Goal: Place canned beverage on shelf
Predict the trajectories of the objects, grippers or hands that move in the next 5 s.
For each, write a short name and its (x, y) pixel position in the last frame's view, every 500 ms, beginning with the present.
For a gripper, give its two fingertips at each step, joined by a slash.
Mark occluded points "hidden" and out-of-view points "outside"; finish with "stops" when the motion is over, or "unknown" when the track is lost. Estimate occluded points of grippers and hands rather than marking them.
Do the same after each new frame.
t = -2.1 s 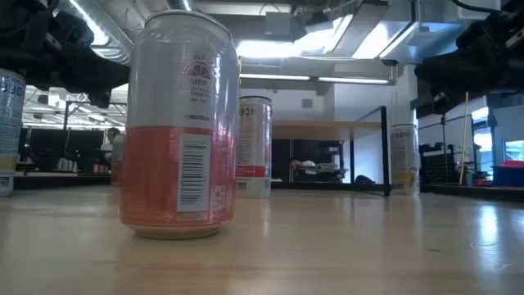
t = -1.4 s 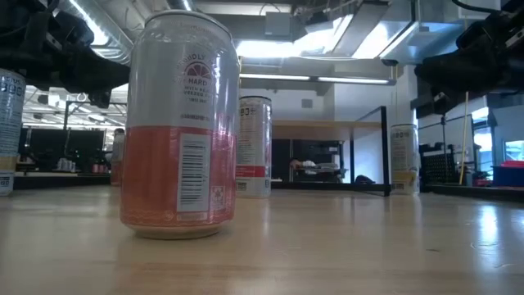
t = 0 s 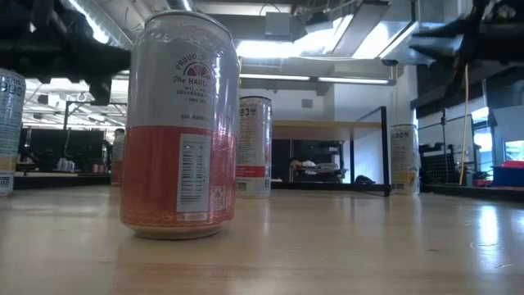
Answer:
white and yellow Celsius can: (404, 159) (404, 159) (404, 159) (404, 159) (404, 159) (404, 159) (407, 159) (414, 158) (415, 149) (415, 140) (414, 135)
robot's left gripper: (142, 64)/(142, 64) (144, 50)/(144, 50) (144, 52)/(144, 52) (144, 52)/(144, 52) (144, 52)/(144, 52) (144, 52)/(144, 52) (144, 52)/(144, 52) (144, 53)/(144, 53) (145, 57)/(141, 39) (158, 36)/(153, 15) (181, 20)/outside
robot's right gripper: (407, 40)/(405, 48) (394, 35)/(397, 41) (395, 55)/(400, 56) (392, 86)/(408, 91) (391, 96)/(416, 100) (390, 121)/(414, 122) (395, 135)/(418, 135) (404, 133)/(419, 133) (414, 95)/(425, 101) (400, 72)/(396, 85) (422, 97)/(399, 103)

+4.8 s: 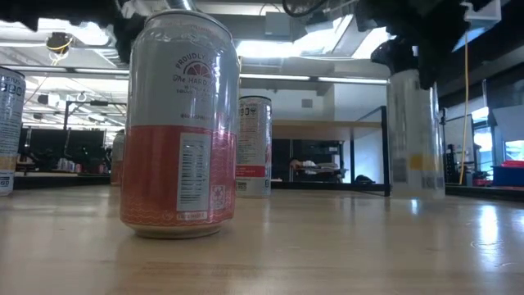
white and yellow Celsius can: (415, 134) (412, 137) (409, 139) (405, 141) (405, 141) (407, 143) (396, 110) (405, 121) (406, 125) stops
robot's left gripper: (174, 26)/(170, 6) (182, 19)/outside (182, 7)/outside (182, 9)/outside (183, 11)/outside (183, 6)/outside outside outside outside (187, 7)/outside (188, 9)/outside
robot's right gripper: (420, 91)/(401, 100) (415, 96)/(389, 103) (418, 42)/(395, 69) (398, 35)/(416, 55) (379, 80)/(411, 97) (386, 109)/(403, 116) (391, 60)/(371, 79) (416, 72)/(378, 87) (443, 36)/(381, 71) (389, 9)/(401, 52) (364, 29)/(389, 67)

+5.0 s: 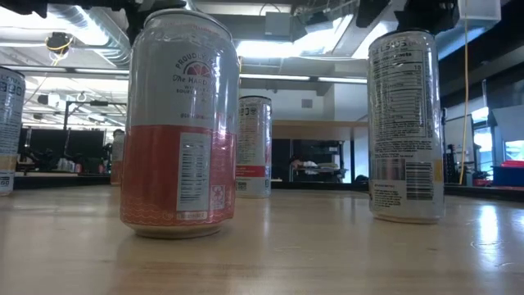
white and yellow Celsius can: (405, 126) (405, 126) (423, 115) (432, 112) (425, 110) (413, 113) (413, 114) (409, 116) (409, 116) (410, 115) (411, 110)
robot's right gripper: (364, 29)/(389, 67) (374, 68)/(395, 96) (422, 57)/(401, 75) (449, 23)/(388, 44) (457, 24)/(379, 56) outside outside/(403, 28) outside/(407, 41) outside/(415, 31) (361, 20)/(406, 54) (374, 44)/(407, 68)

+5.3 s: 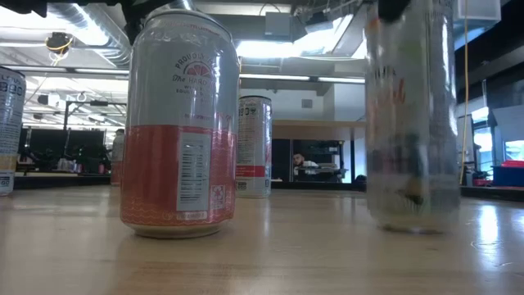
white and yellow Celsius can: (412, 107) (378, 99) (341, 107) (335, 116) (334, 126) (332, 126) (332, 126) (332, 126) (332, 126) (329, 112) (326, 93)
robot's left gripper: (185, 0)/outside outside outside outside outside outside outside outside outside (143, 0)/outside (146, 5)/outside
robot's right gripper: (384, 26)/(392, 53) (376, 33)/(352, 52) (350, 40)/(321, 57) (337, 39)/(305, 59) (331, 42)/(296, 68) outside outside (304, 23)/(326, 48) (318, 31)/(334, 56) (330, 43)/(327, 64) (333, 72)/(323, 86)

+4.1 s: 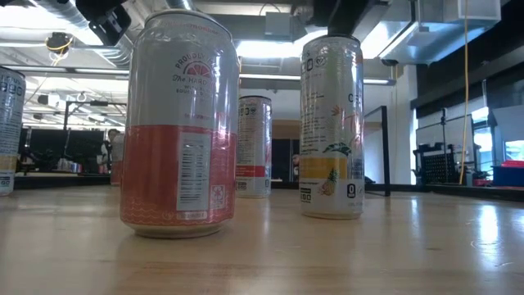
white and yellow Celsius can: (332, 126) (328, 108) (325, 90) (322, 71) (302, 28) (320, 19) (329, 21) (329, 21) (325, 22) (325, 30) (341, 63)
robot's left gripper: outside (145, 2)/outside (146, 5)/outside outside outside outside (261, 13)/outside (296, 47)/(302, 40) (305, 52)/(309, 46) (306, 49)/(310, 43) (266, 15)/(270, 8)
robot's right gripper: (323, 29)/(334, 56) (327, 51)/(324, 69) (332, 75)/(324, 87) (321, 23)/(324, 41) (302, 3)/(312, 19) outside/(334, 9) (336, 3)/(338, 12) (336, 2)/(338, 12) outside/(329, 7) (315, 2)/(319, 11) (333, 45)/(342, 48)

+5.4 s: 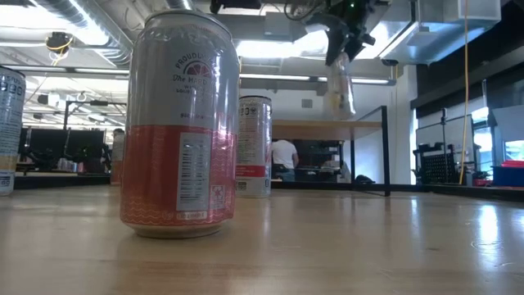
robot's left gripper: (262, 11)/(266, 4) (262, 12)/(266, 4) (262, 12)/(266, 4) (262, 12)/(266, 4) (241, 11)/(244, 3) outside (137, 39)/(144, 16) (82, 40)/(103, 18) (33, 75)/(50, 66) (34, 83)/(35, 73) (24, 69)/(27, 48)
robot's right gripper: (329, 64)/(339, 68) (337, 65)/(348, 70) (336, 74)/(348, 78) (334, 73)/(349, 78) (336, 38)/(350, 46) outside outside (331, 5)/(328, 26) (331, 7)/(327, 26) (324, 2)/(321, 21) outside/(318, 18)

